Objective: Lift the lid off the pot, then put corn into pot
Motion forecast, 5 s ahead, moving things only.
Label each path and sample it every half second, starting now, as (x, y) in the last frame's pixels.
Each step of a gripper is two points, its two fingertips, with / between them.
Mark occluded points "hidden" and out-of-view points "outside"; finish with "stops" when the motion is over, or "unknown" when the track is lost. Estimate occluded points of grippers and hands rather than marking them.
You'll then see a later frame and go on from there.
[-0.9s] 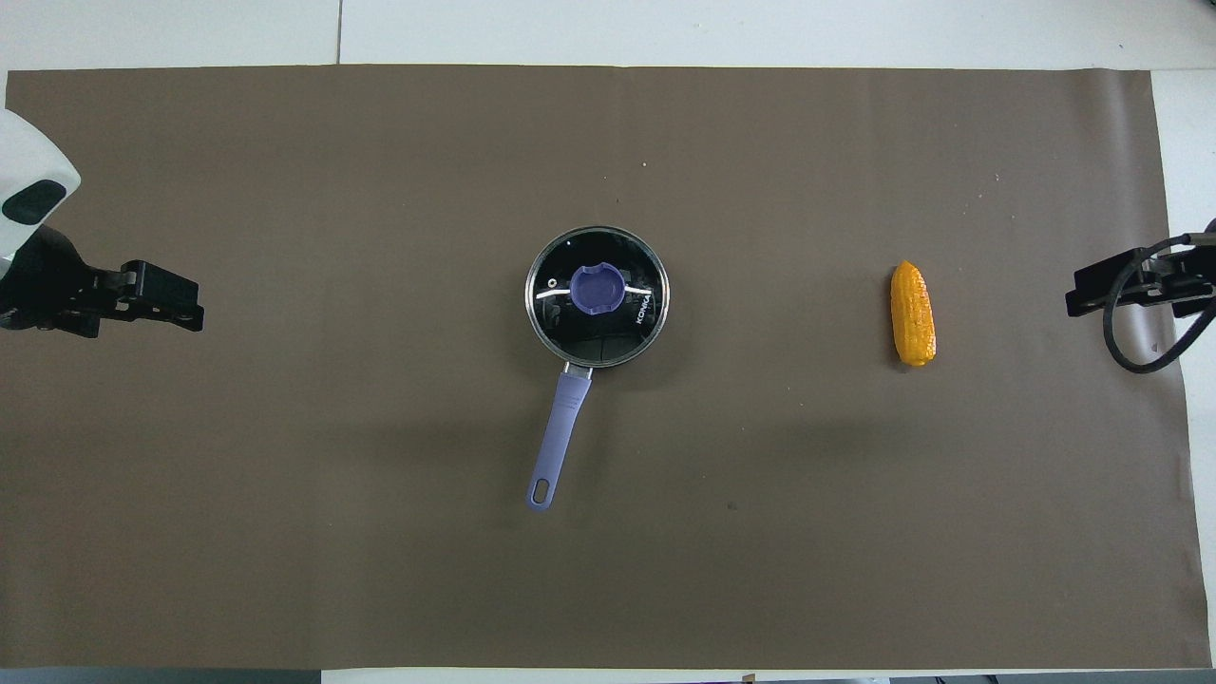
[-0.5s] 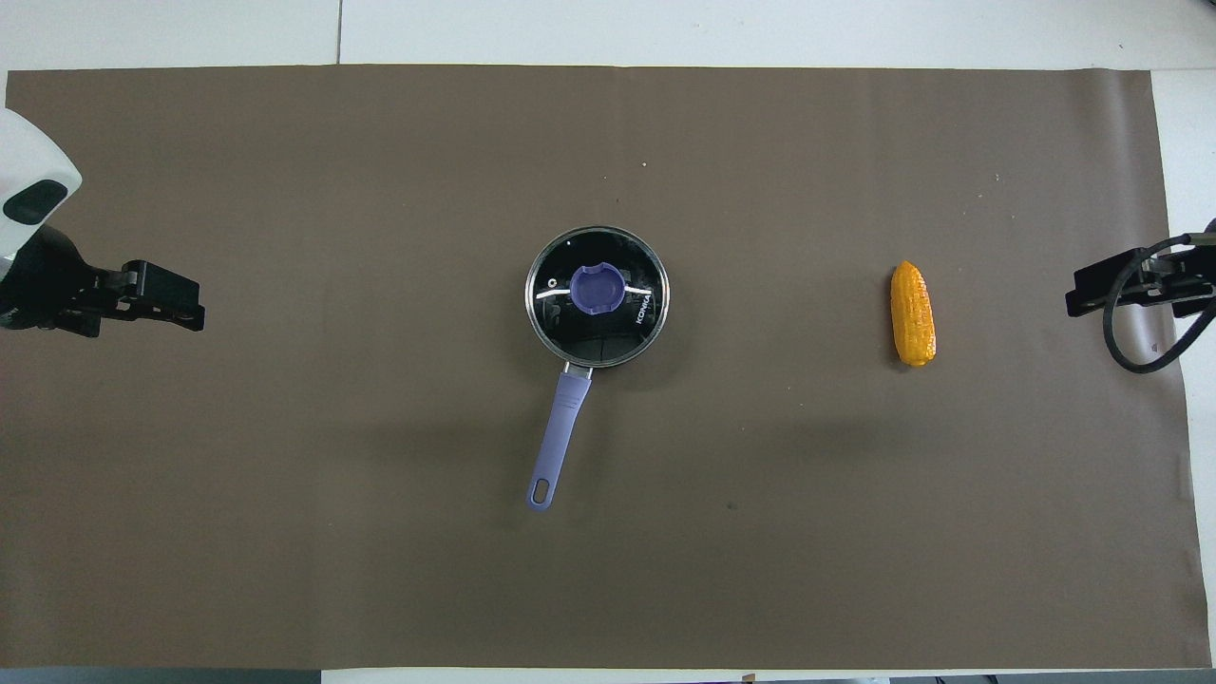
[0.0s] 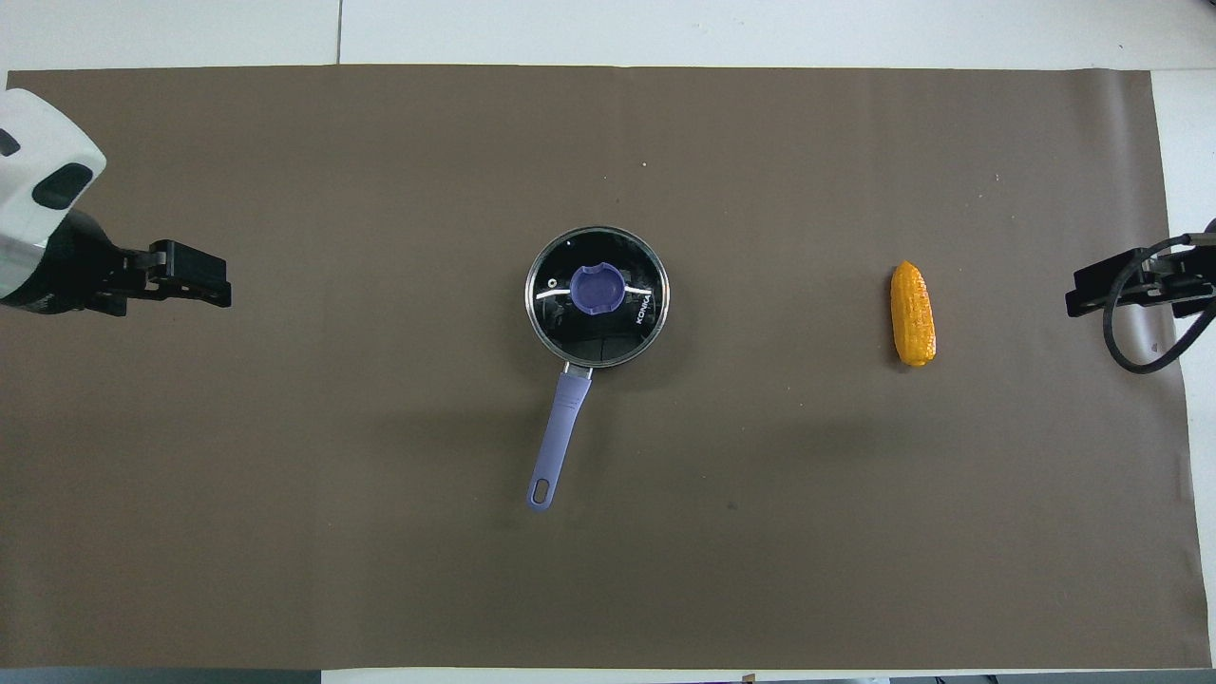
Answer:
glass lid with purple knob: (597, 296) (597, 296) (597, 296) (597, 296) (597, 296) (597, 296) (597, 295) (598, 291) (550, 270) (341, 248) (210, 277)
yellow corn cob: (914, 313) (914, 313) (914, 313) (914, 313) (906, 313) (891, 280) (866, 266) (818, 258) (749, 253) hidden hidden
robot's left gripper: (219, 294)/(120, 303) (530, 280)/(443, 294) (631, 278)/(554, 288) (625, 280)/(550, 281) (629, 284)/(554, 284) (641, 297)/(569, 295) (628, 297)/(571, 297) (627, 296)/(575, 297) (601, 275)/(549, 279) (386, 228)/(334, 234) (194, 292)/(152, 293)
robot's right gripper: (1175, 306)/(1075, 305) (1166, 287)/(1067, 286) (971, 294)/(897, 296) (934, 319)/(867, 320) (922, 325)/(880, 328) (912, 300)/(883, 303) (827, 269)/(796, 274) (819, 270)/(789, 274) (793, 271)/(762, 274) (629, 289)/(599, 289) (610, 301)/(578, 300)

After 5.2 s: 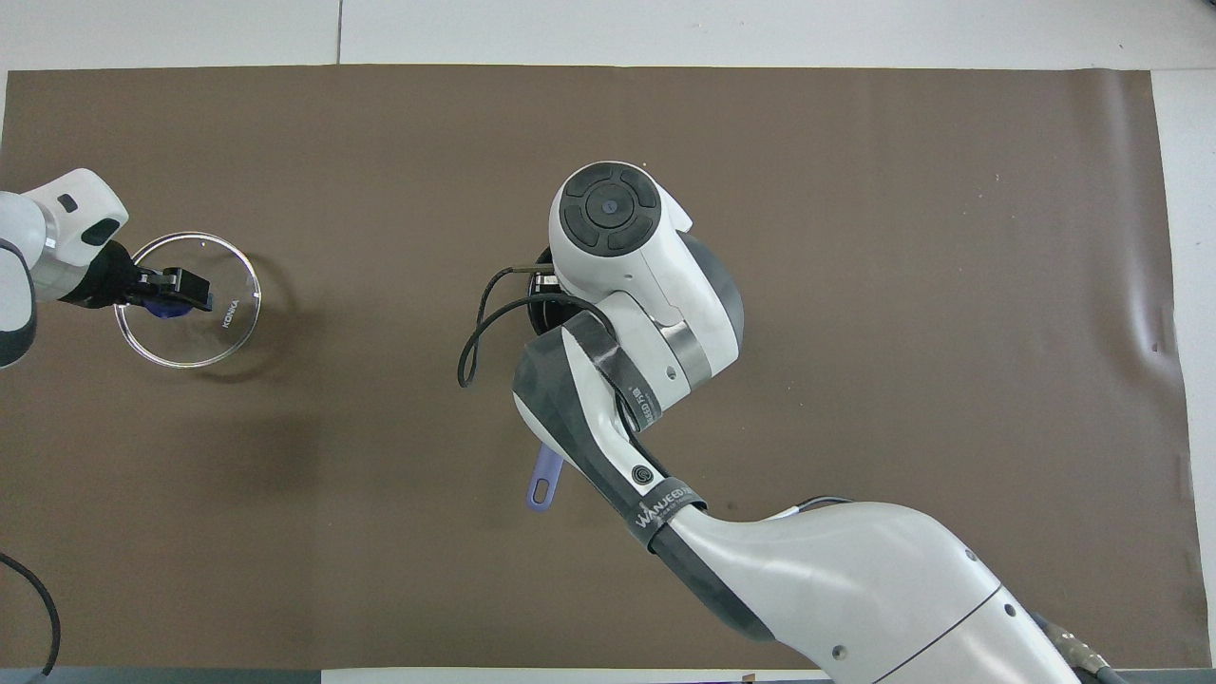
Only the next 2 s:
glass lid with purple knob: (188, 300) (220, 314) (230, 315) stops
yellow corn cob: hidden hidden (618, 302) (596, 306) (591, 306)
robot's left gripper: (221, 310)/(181, 311) (239, 313)/(180, 308) (187, 273)/(112, 262) (148, 278)/(54, 270) (128, 337)/(29, 330)
robot's right gripper: (628, 299)/(575, 297) (845, 230)/(757, 225) (1139, 276)/(1034, 275) (1155, 296)/(1056, 301) (1165, 299)/(1065, 304)

